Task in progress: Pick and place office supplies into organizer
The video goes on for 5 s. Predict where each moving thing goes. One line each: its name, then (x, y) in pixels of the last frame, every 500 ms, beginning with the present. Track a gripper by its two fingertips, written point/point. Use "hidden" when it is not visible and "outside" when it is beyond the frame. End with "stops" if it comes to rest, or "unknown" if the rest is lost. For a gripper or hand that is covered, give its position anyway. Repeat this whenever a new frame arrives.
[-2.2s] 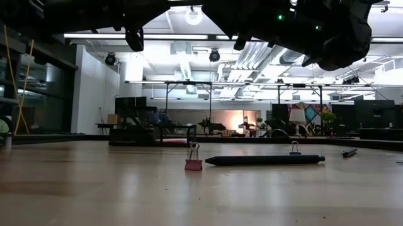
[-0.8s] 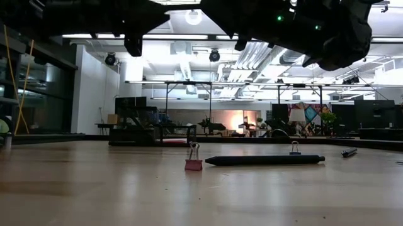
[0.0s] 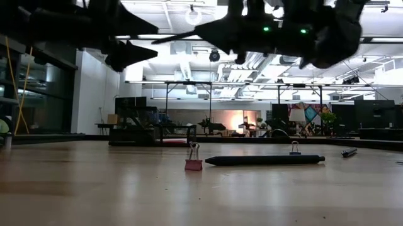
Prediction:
black pen: (186, 35) (150, 36) (175, 44) (165, 68) (154, 87) (150, 106) (152, 113) (151, 116) stops
robot's left gripper: (158, 53)/(158, 32) (130, 49)/(122, 25) (123, 50)/(117, 26) (116, 73)/(121, 56) (116, 74)/(120, 56) (116, 76)/(120, 59) (116, 78)/(119, 61) (115, 80)/(119, 64) (116, 79)/(118, 62) (117, 75)/(118, 59) (121, 62)/(112, 41)
robot's right gripper: (194, 31)/(195, 32) (159, 32)/(160, 34) (181, 36)/(182, 37) (168, 67)/(169, 67) (156, 81)/(157, 82) (153, 98)/(155, 99) (143, 92)/(148, 96) (105, 53)/(108, 64) (60, 57)/(64, 71) (175, 37)/(169, 49) (252, 84)/(240, 92)

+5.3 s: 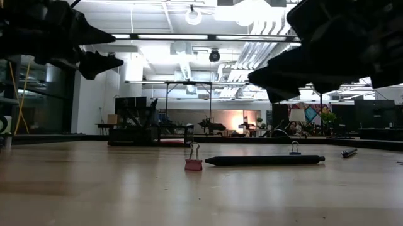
black pen: (265, 160) (265, 160) (265, 160) (254, 143) (240, 121) (221, 100) (194, 88) (180, 89) stops
robot's left gripper: (123, 62)/(116, 41) (125, 54)/(112, 31) (132, 39)/(112, 11) (137, 44)/(124, 18) (138, 46)/(125, 19) (137, 57)/(126, 30) (148, 73)/(139, 46) (167, 81)/(155, 51) (165, 87)/(161, 70) (162, 86)/(159, 75) (161, 83)/(160, 78)
robot's right gripper: (273, 64)/(254, 76) (278, 129)/(266, 132) (288, 159)/(279, 157) (286, 158)/(285, 158) (259, 134)/(258, 134) (237, 109)/(237, 109) (203, 89)/(204, 90) (193, 92)/(194, 93) (193, 92)/(194, 92) (192, 90)/(193, 90) (192, 88)/(193, 89)

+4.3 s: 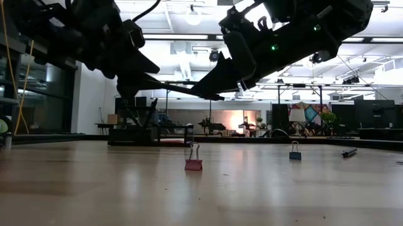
black pen: (180, 89) (180, 88) (180, 86) (181, 85) (182, 84) (187, 60) (191, 33) (195, 17) stops
robot's left gripper: (163, 86)/(159, 73) (162, 84)/(159, 76) (161, 80)/(161, 78) (162, 78)/(162, 77) (165, 79)/(165, 78) (173, 60)/(173, 59) (176, 30)/(175, 28) (175, 19)/(174, 17) (175, 19)/(174, 17) stops
robot's right gripper: (193, 91)/(194, 92) (192, 89)/(193, 89) (192, 88)/(192, 89) (191, 89)/(193, 90) (194, 54)/(196, 58) (222, 85)/(224, 89) (246, 46)/(245, 52) (217, 19)/(215, 35) (216, 4)/(214, 20) (214, 13)/(215, 27) (215, 10)/(214, 22)

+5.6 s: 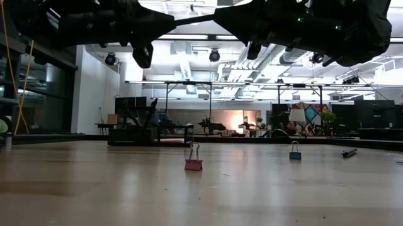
black pen: (194, 20) (197, 33) (199, 46) (200, 58) (180, 64) (164, 68) (154, 91) (145, 117) stops
robot's left gripper: (175, 24)/(175, 21) (177, 42)/(177, 38) (167, 66)/(170, 57) (143, 58)/(146, 45) (119, 55)/(119, 42) (113, 62)/(114, 51) (112, 64)/(114, 53) (112, 64)/(113, 54) (112, 73)/(114, 63) (112, 70)/(115, 60) (128, 66)/(127, 52)
robot's right gripper: (215, 13)/(215, 15) (213, 25)/(213, 27) (213, 37)/(213, 40) (211, 52)/(211, 53) (182, 54)/(184, 55) (168, 63)/(169, 64) (155, 77)/(157, 78) (153, 74)/(157, 76) (156, 81)/(159, 83) (127, 65)/(131, 69) (219, 58)/(220, 62)

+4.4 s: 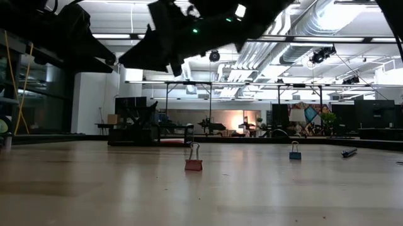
blue binder clip: (295, 153) (295, 153) (295, 153) (295, 153) (295, 153) (295, 153) (295, 153) (295, 153) (295, 153) (269, 130) (224, 106)
robot's left gripper: (112, 70)/(115, 60) (124, 62)/(122, 48) (150, 57)/(150, 41) (151, 57)/(151, 41) (151, 57)/(151, 42) (150, 59)/(150, 45) (150, 61)/(150, 46) (149, 62)/(149, 48) (149, 63)/(149, 48) (149, 63)/(149, 49) (141, 48)/(142, 33)
robot's right gripper: (121, 61)/(125, 64) (194, 58)/(197, 62) (276, 82)/(278, 85) (291, 118)/(295, 124) (297, 130)/(300, 135) (302, 138)/(304, 142) (301, 139)/(302, 142) (287, 150)/(289, 151) (291, 154)/(292, 154) (268, 131)/(268, 132) (220, 108)/(220, 108)

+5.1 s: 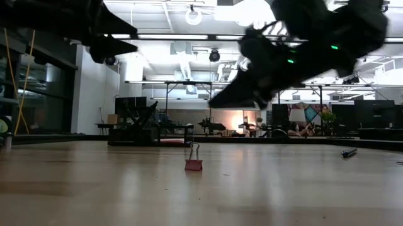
blue binder clip: (214, 102) (180, 80) (174, 68) hidden hidden hidden hidden hidden hidden hidden hidden
robot's left gripper: (137, 48)/(137, 33) (119, 45)/(119, 32) (113, 43)/(113, 29) (113, 45)/(113, 31) (112, 47)/(112, 33) (112, 48)/(112, 35) (112, 49)/(112, 36) (111, 51)/(111, 38) (111, 51)/(111, 38) (111, 50)/(113, 37) (112, 53)/(114, 41)
robot's right gripper: (210, 104)/(210, 104) (177, 82)/(177, 82) (171, 71)/(171, 71) (141, 87)/(141, 88) (129, 120)/(129, 120) (135, 124)/(139, 125) (129, 116)/(138, 117) (105, 117)/(115, 116) (165, 78)/(172, 83) (229, 107)/(232, 113) (222, 107)/(230, 119)

